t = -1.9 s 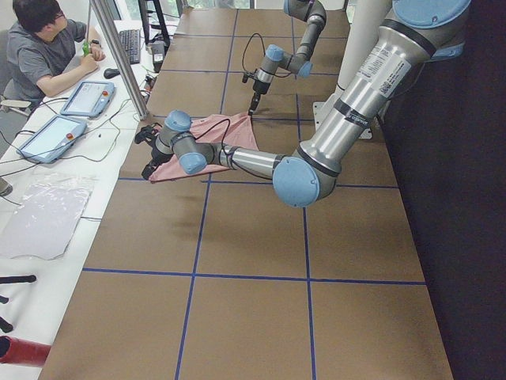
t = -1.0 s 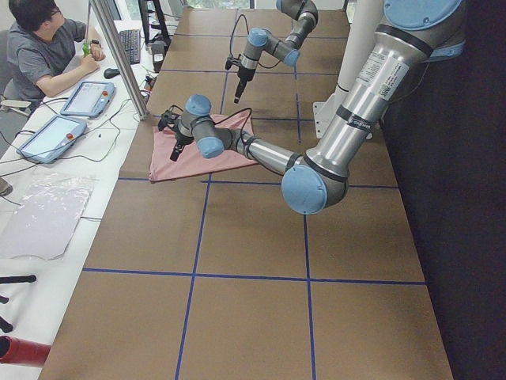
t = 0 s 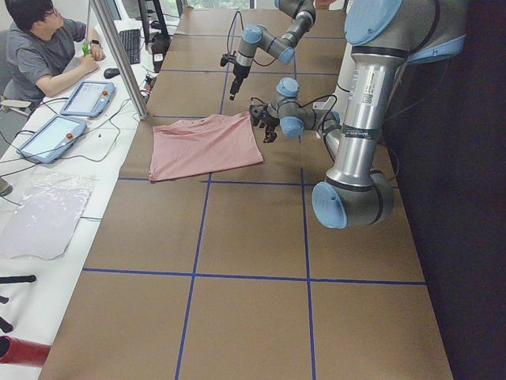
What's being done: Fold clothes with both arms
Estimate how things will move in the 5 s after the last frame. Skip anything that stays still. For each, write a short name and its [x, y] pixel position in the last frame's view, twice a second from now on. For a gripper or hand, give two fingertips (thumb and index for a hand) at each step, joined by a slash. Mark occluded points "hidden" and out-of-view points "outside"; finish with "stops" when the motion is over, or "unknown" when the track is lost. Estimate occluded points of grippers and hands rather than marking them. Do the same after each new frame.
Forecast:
robot's left gripper: [264, 142]/[261, 128] [269, 148]/[266, 136] [261, 157]/[259, 145] [258, 162]/[256, 151] [258, 164]/[256, 154] [257, 158]/[257, 158] [257, 155]/[257, 155] [257, 153]/[257, 153] stops
robot's right gripper: [232, 101]/[236, 94] [232, 101]/[236, 93] [232, 101]/[236, 93] [232, 101]/[236, 93] [232, 101]/[236, 93] [232, 101]/[237, 95] [232, 111]/[237, 106] [239, 119]/[244, 113] [241, 124]/[247, 118] [242, 124]/[245, 120] [242, 122]/[242, 122]

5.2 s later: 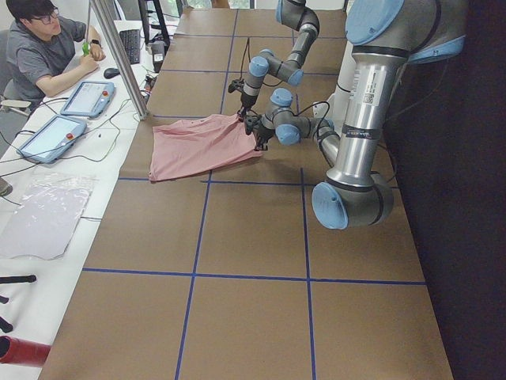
pink cloth: [204, 145] [204, 144] [206, 143] [222, 134] [239, 126] [243, 127] [247, 128] [246, 129] [242, 128] stops
hand on the right: [96, 57]/[101, 59] [96, 57]/[101, 59] [96, 57]/[101, 59] [96, 57]/[101, 59] [96, 57]/[101, 59] [97, 52]/[103, 54] [99, 47]/[105, 48] [106, 40]/[112, 41] [114, 36]/[120, 35] [110, 39]/[116, 39] [106, 42]/[112, 42]
robot's left gripper: [256, 151]/[256, 150] [256, 149]/[256, 149] [255, 144]/[255, 144] [257, 131]/[257, 131] [274, 107]/[274, 106] [283, 102]/[283, 102] [252, 114]/[252, 114] [223, 131]/[224, 128] [195, 143]/[202, 130] [168, 160]/[184, 146] [149, 210]/[173, 194]
robot's right gripper: [242, 122]/[242, 122] [241, 122]/[242, 122] [243, 117]/[243, 117] [256, 101]/[256, 101] [281, 83]/[281, 83] [290, 77]/[290, 77] [253, 88]/[254, 88] [228, 102]/[229, 100] [214, 96]/[218, 88] [209, 64]/[211, 55] [221, 18]/[220, 12]

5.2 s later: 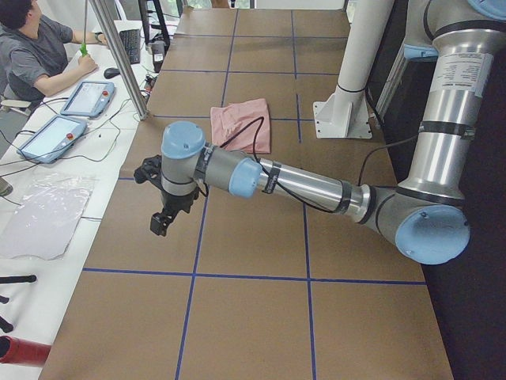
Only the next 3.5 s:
robot's left gripper: [162, 233]/[185, 213] [200, 270]/[216, 243] [205, 270]/[220, 243] [207, 273]/[222, 247] [218, 281]/[232, 253] [224, 285]/[237, 257] stops
robot's right gripper: [233, 10]/[232, 3] [256, 4]/outside [262, 3]/outside stops

